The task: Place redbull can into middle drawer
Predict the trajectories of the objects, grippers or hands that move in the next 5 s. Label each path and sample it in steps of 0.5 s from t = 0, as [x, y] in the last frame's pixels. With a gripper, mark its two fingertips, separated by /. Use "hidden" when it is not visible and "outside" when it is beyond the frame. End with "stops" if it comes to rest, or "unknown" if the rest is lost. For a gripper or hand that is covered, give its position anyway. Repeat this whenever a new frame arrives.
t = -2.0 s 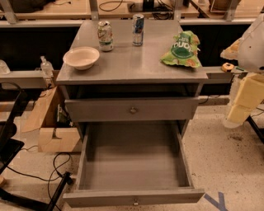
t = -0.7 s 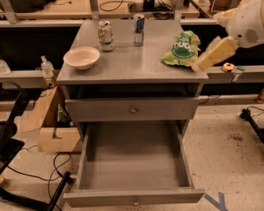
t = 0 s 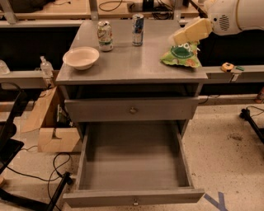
blue and silver Red Bull can: [138, 30] [138, 30] [138, 30] [138, 30] [138, 30] [138, 30] [138, 30] [137, 30] [134, 30] [133, 30] [135, 26]
robot gripper with yellow fingers: [171, 40]/[205, 4] [166, 40]/[201, 5] [146, 34]/[184, 1] [130, 31]/[163, 6] [122, 32]/[154, 9] [123, 32]/[153, 15] [124, 30]/[151, 19] [123, 26]/[140, 18] [128, 25]/[133, 20] [126, 24]/[131, 20] [128, 20]/[132, 15]

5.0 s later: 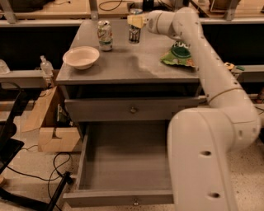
blue and silver Red Bull can: [135, 26] [151, 15] [156, 21] [165, 83] [164, 109] [155, 118] [144, 132] [138, 138] [130, 141] [113, 143] [104, 147]
robot gripper with yellow fingers: [128, 20]/[132, 15] [144, 7]/[148, 2] [149, 11]/[154, 4] [159, 76]/[165, 67] [157, 102]/[164, 94] [148, 113]/[154, 105] [138, 130]/[143, 121] [132, 137]/[136, 128] [123, 141]/[127, 131] [108, 144]/[111, 134] [99, 149]/[102, 138]

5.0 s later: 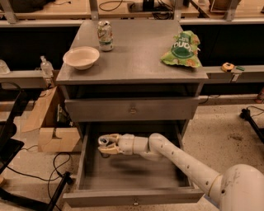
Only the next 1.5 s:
blue and silver Red Bull can: [104, 147] [101, 153] [100, 155] [99, 155]
robot gripper with yellow fingers: [99, 149]/[102, 138] [96, 155]/[99, 144] [94, 156]/[97, 145] [94, 156]/[97, 145]

